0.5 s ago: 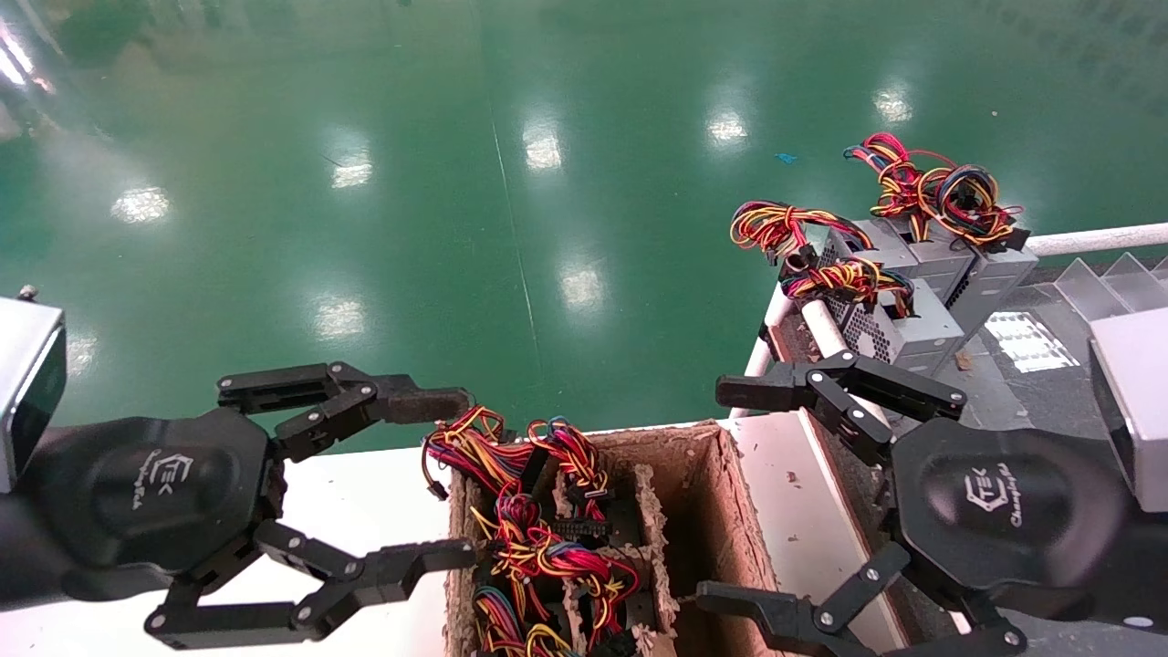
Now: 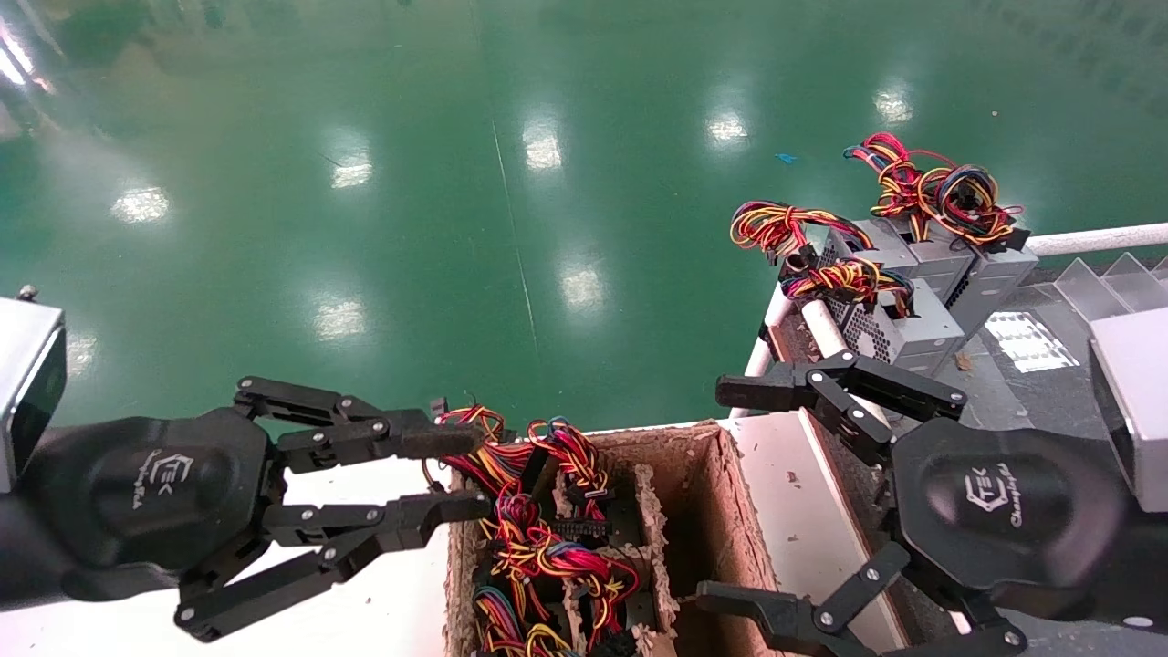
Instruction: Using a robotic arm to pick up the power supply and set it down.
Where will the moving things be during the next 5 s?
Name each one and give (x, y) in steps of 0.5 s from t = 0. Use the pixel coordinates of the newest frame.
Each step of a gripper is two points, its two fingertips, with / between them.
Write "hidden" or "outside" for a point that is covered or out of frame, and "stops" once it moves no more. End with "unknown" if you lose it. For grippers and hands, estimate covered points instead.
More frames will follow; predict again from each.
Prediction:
grey power supply with coloured cables: (602, 652) (602, 652) (602, 652) (602, 652) (602, 652) (602, 652) (601, 650) (610, 629) (639, 581) (737, 443) (896, 361)
robot's left gripper: (483, 522)/(478, 431) (488, 485)/(486, 462) (488, 479)/(487, 468) (487, 500)/(484, 449) (475, 546)/(469, 413) (457, 582)/(452, 390) (452, 590)/(447, 386) stops
robot's right gripper: (740, 600)/(743, 440) (737, 603)/(741, 444) outside/(693, 542) outside/(650, 648) outside outside outside outside/(606, 649) (651, 524)/(653, 511) (824, 322)/(828, 308) (1043, 255)/(1049, 242)

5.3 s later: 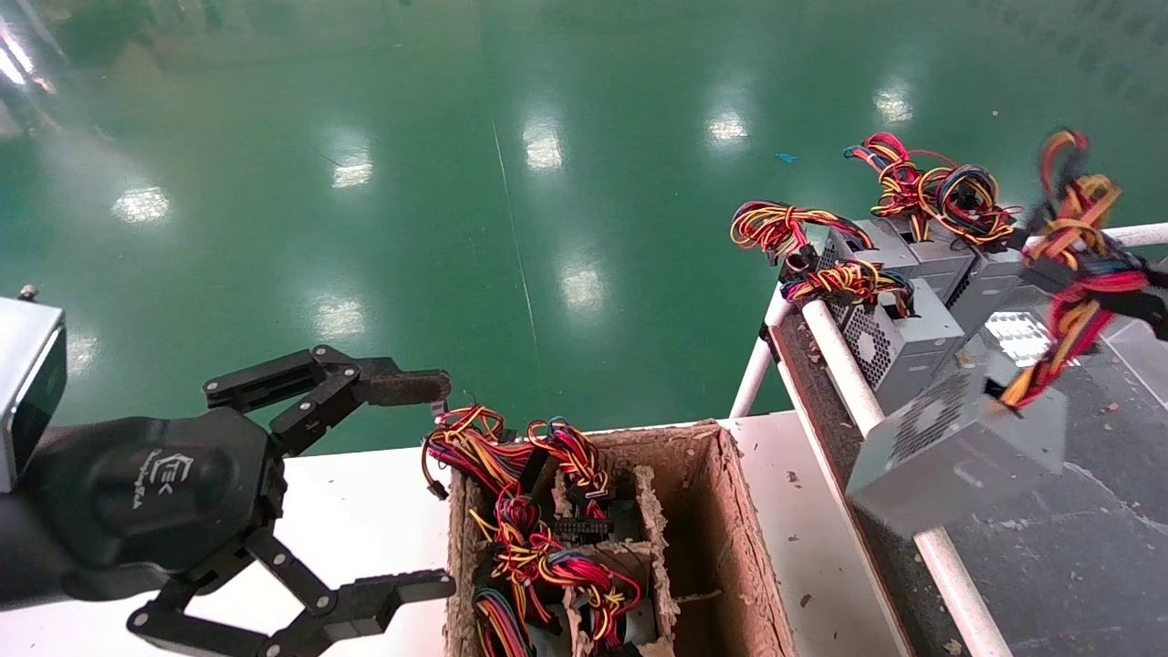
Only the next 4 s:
grey power supply with coloured cables: (967, 431) (1007, 400) (1027, 370) (998, 372) (982, 342) (962, 330) stops
robot's right gripper: (1119, 296)/(1125, 285) outside (1165, 284)/outside (1111, 264)/(1118, 258) (1045, 227)/(1052, 221) (994, 212)/(1000, 206) (987, 218)/(1000, 204) (946, 232)/(978, 194) (885, 280)/(926, 212)

